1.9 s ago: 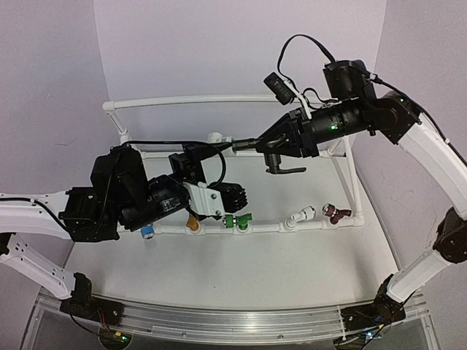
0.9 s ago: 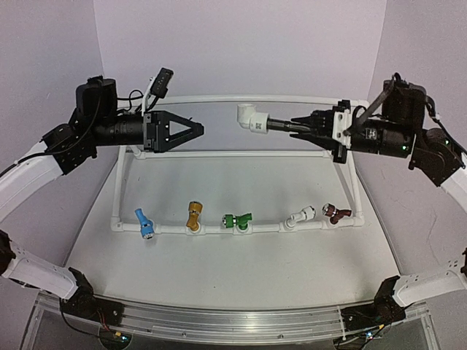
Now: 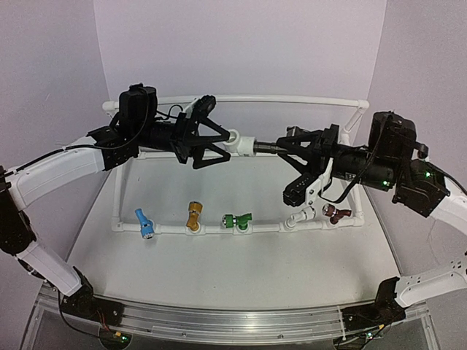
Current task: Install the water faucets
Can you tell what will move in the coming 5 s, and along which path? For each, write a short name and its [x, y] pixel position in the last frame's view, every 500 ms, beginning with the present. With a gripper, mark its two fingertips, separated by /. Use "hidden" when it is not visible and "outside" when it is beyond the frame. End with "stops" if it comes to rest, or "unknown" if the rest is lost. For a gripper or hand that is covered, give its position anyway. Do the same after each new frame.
dark metal faucet: [287, 143] [283, 146] [280, 147] [276, 145] [268, 141] [256, 141] [264, 135] [274, 138] [272, 144] [268, 149] [267, 150]
white PVC elbow fitting: [239, 144] [234, 150] [230, 152] [226, 147] [216, 139] [204, 137] [214, 135] [225, 140] [222, 148] [218, 154] [217, 153]
left gripper: [231, 157]/[231, 136] [233, 160]/[234, 140] [237, 161]/[237, 144] [232, 156]/[236, 142] [223, 148]/[224, 132] [216, 149]/[212, 125] [208, 157]/[200, 125] [222, 163]/[215, 137] [226, 161]/[221, 140] [227, 159]/[224, 142] [229, 166]/[222, 142]
right gripper: [277, 142]/[277, 152] [271, 146]/[272, 156] [267, 148]/[269, 158] [264, 142]/[265, 154] [258, 133]/[257, 147] [247, 130]/[245, 145] [257, 126]/[255, 141] [267, 130]/[267, 146] [264, 136]/[264, 153] [260, 141]/[260, 157] [259, 141]/[259, 158]

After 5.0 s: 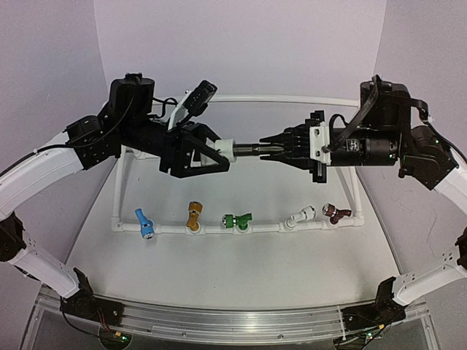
dark metal faucet: [267, 149] [264, 152] [253, 160] [252, 147] [254, 140] [256, 132] [256, 127] [261, 143] stops
white PVC elbow fitting: [217, 153] [215, 153] [201, 153] [202, 147] [203, 140] [204, 133] [204, 135] [211, 151] [213, 149] stops
left gripper: [229, 166]/[222, 142] [229, 168]/[218, 142] [217, 168]/[207, 144] [220, 157]/[204, 140] [220, 145]/[212, 140] [220, 133]/[220, 141] [219, 135]/[221, 143] [226, 154]/[225, 160] [227, 151]/[227, 158] stops
right gripper: [259, 141]/[259, 157] [257, 141]/[257, 158] [243, 143]/[242, 154] [266, 93]/[258, 123] [266, 102]/[266, 140] [266, 110]/[273, 155] [266, 81]/[258, 133] [267, 65]/[253, 119] [268, 71]/[256, 130] [270, 77]/[260, 142] [269, 77]/[260, 140]

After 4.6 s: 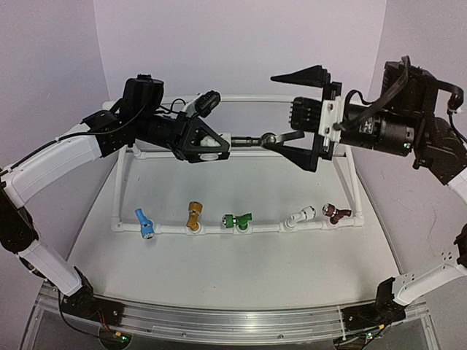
dark metal faucet: [266, 140] [265, 144] [263, 147] [263, 152] [263, 155] [264, 154] [266, 156] [268, 157] [268, 156] stops
white PVC elbow fitting: [215, 146] [213, 149] [211, 152] [210, 155] [210, 155] [210, 150] [213, 147] [215, 146] stops
left gripper: [229, 147]/[229, 155] [227, 151]/[228, 159] [225, 155]/[228, 163] [223, 158]/[227, 167] [222, 157]/[227, 167] [221, 153]/[228, 161] [224, 151]/[231, 159] [226, 149]/[233, 158] [226, 148]/[233, 156] stops
right gripper: [270, 78]/[261, 145] [268, 77]/[260, 138] [267, 76]/[259, 131] [265, 81]/[258, 131] [268, 85]/[262, 140] [267, 95]/[263, 153] [264, 108]/[264, 166] [265, 110]/[267, 167] [270, 99]/[269, 155] [271, 100]/[268, 154] [267, 104]/[265, 162]

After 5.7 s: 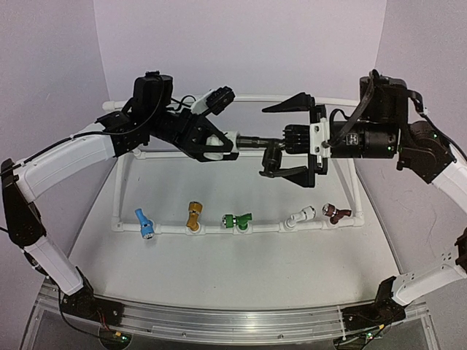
white PVC elbow fitting: [221, 145] [223, 147] [223, 147] [223, 154] [222, 159] [221, 160] [220, 159] [215, 151] [215, 148] [214, 143] [214, 140]
left gripper: [233, 147]/[239, 155] [234, 147]/[239, 156] [235, 148]/[239, 157] [235, 154]/[239, 164] [235, 160]/[237, 170] [233, 161]/[236, 171] [232, 159]/[235, 170] [226, 152]/[232, 162] [225, 148]/[232, 158] [224, 144]/[233, 154] [224, 140]/[232, 150]
right gripper: [262, 110]/[261, 173] [269, 114]/[267, 173] [265, 115]/[265, 175] [262, 97]/[259, 158] [265, 83]/[257, 142] [270, 83]/[262, 138] [274, 84]/[266, 137] [274, 101]/[271, 155] [268, 109]/[267, 163] [268, 111]/[266, 168] [278, 99]/[273, 154]

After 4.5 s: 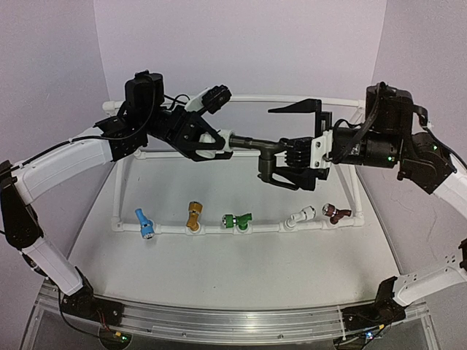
dark metal faucet: [265, 155] [263, 149] [261, 133] [259, 115] [259, 107] [260, 108] [263, 110] [264, 120] [266, 137] [266, 141] [260, 139]
white PVC elbow fitting: [214, 143] [214, 140] [211, 128] [209, 113] [208, 109] [209, 111] [215, 118] [218, 131] [220, 144] [221, 149] [212, 146]
left gripper: [224, 144]/[233, 154] [224, 139]/[232, 149] [223, 126]/[230, 137] [219, 111]/[227, 122] [218, 106]/[227, 117] [219, 108]/[228, 118] [226, 114]/[232, 125] [230, 129]/[234, 139] [233, 144]/[235, 153] [235, 149]/[236, 159] [225, 149]/[227, 155]
right gripper: [268, 111]/[266, 168] [279, 98]/[274, 153] [305, 112]/[296, 152] [283, 144]/[284, 152] [266, 141]/[269, 144] [264, 127]/[268, 131] [262, 122]/[265, 126] [265, 99]/[268, 121] [262, 90]/[260, 122] [276, 66]/[262, 95] [289, 72]/[271, 117]

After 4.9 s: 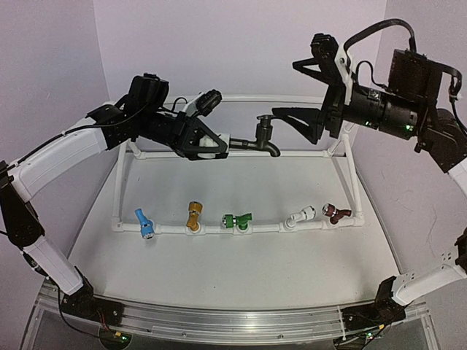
dark metal faucet: [260, 139] [254, 146] [254, 132] [257, 132] [259, 133] [260, 132] [260, 134] [261, 135] [261, 135] [261, 135] [271, 114]
white PVC elbow fitting: [213, 146] [205, 150] [206, 140] [208, 141] [210, 142] [211, 142] [212, 142] [213, 143] [214, 143] [216, 144] [227, 120]
left gripper: [226, 147]/[228, 155] [215, 157]/[220, 160] [216, 146]/[223, 149] [219, 146]/[225, 149] [221, 147]/[227, 151] [222, 147]/[228, 150] [223, 149]/[228, 151] [224, 151]/[229, 152] [224, 153]/[226, 149] [219, 159]/[215, 136] [208, 152]/[211, 141]
right gripper: [293, 65]/[272, 111] [269, 119]/[263, 160] [261, 127]/[254, 156] [250, 130]/[246, 147] [246, 127]/[243, 140] [247, 125]/[244, 137] [251, 122]/[249, 134] [255, 120]/[253, 130] [257, 118]/[255, 128] [256, 116]/[254, 127] [264, 96]/[261, 106]

